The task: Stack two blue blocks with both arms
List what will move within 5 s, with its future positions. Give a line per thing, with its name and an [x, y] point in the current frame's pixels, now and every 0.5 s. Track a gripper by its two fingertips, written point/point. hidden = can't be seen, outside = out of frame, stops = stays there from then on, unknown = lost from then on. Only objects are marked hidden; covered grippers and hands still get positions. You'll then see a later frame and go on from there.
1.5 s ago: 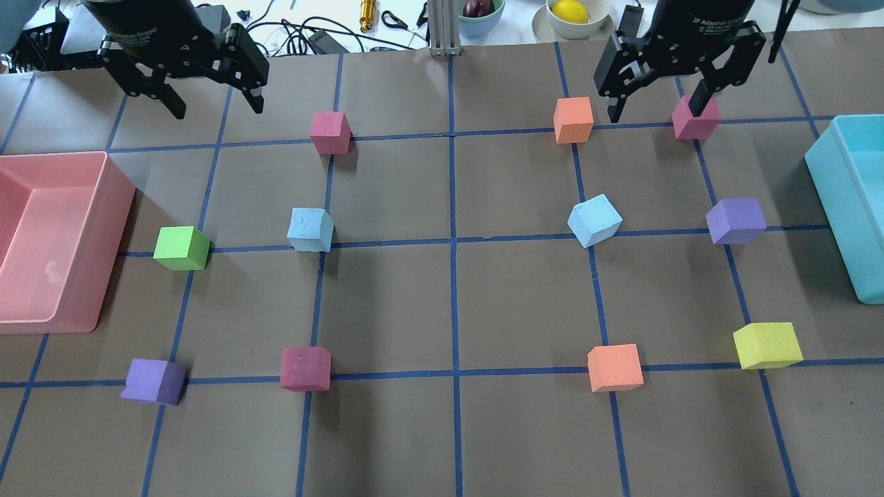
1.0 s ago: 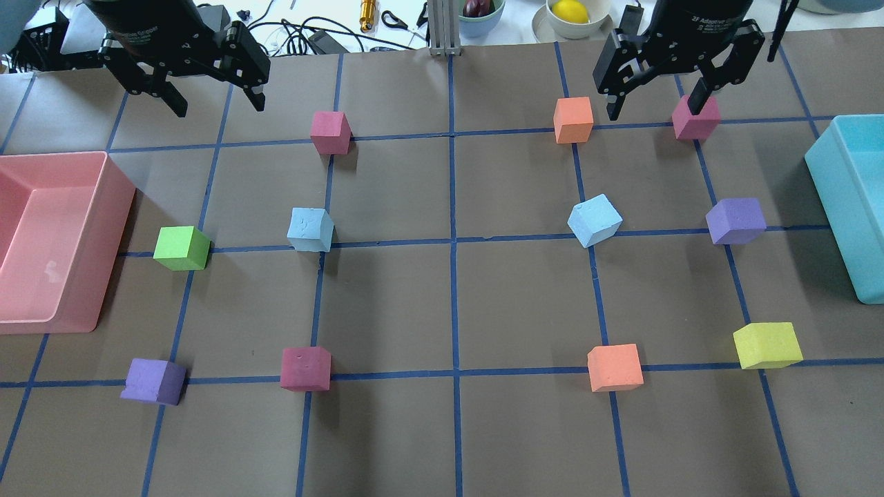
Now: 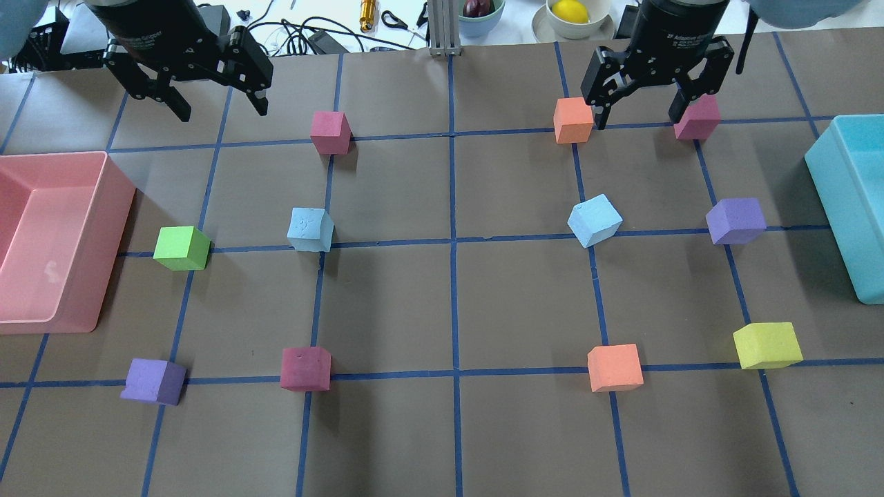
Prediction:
light blue block: [595, 221] [595, 221] [595, 221] [595, 221] [595, 221] [594, 221] [592, 222] [538, 256] [487, 308] [461, 334] [451, 339]
robot's left gripper: [193, 118]/[263, 112] [210, 146]/[276, 141] [246, 174]/[302, 170] [267, 199]/[318, 196] [278, 209]/[326, 207] [283, 217]/[330, 215] [286, 225]/[332, 223] [288, 234]/[334, 232] [288, 228]/[334, 226] [293, 224]/[329, 223] [298, 217]/[322, 217]
robot's right gripper: [601, 125]/[669, 119] [590, 143]/[647, 129] [578, 186]/[626, 169] [578, 211]/[621, 192] [577, 223]/[619, 206] [576, 232]/[618, 216] [583, 232]/[611, 224] [521, 259]/[553, 260] [466, 318]/[498, 322] [443, 340]/[476, 343] [433, 347]/[467, 348]

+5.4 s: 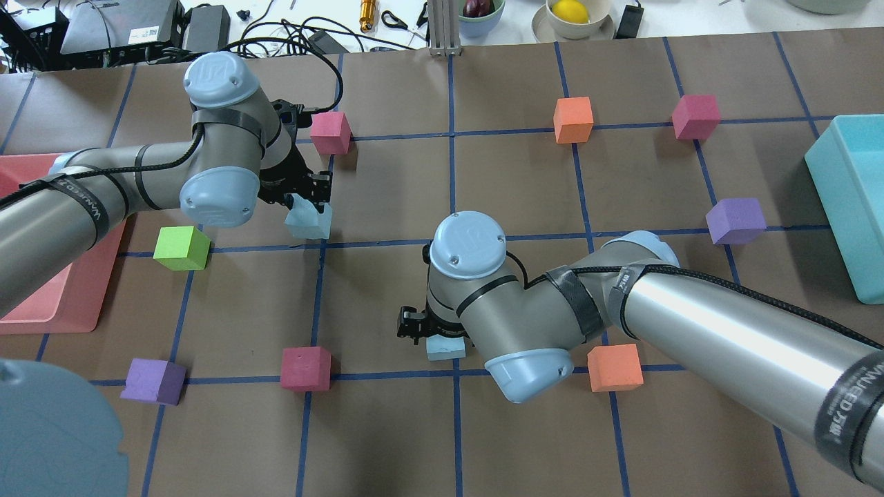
light blue block: [309, 217] [339, 235] [369, 253] [404, 273] [441, 300] [443, 317] stops
robot's left gripper: [298, 210]/[321, 209] [295, 207]/[319, 206] [329, 231]/[356, 228] [388, 261]/[416, 257] [429, 289]/[457, 287] [428, 309]/[456, 307] [429, 314]/[456, 312] [430, 313]/[460, 311] [419, 316]/[471, 312] [412, 279]/[471, 274] [294, 176]/[361, 175]
robot's right gripper: [420, 339]/[470, 341] [431, 314]/[484, 319] [481, 233]/[540, 241] [569, 172]/[633, 172] [626, 164]/[696, 164] [637, 172]/[712, 172] stops

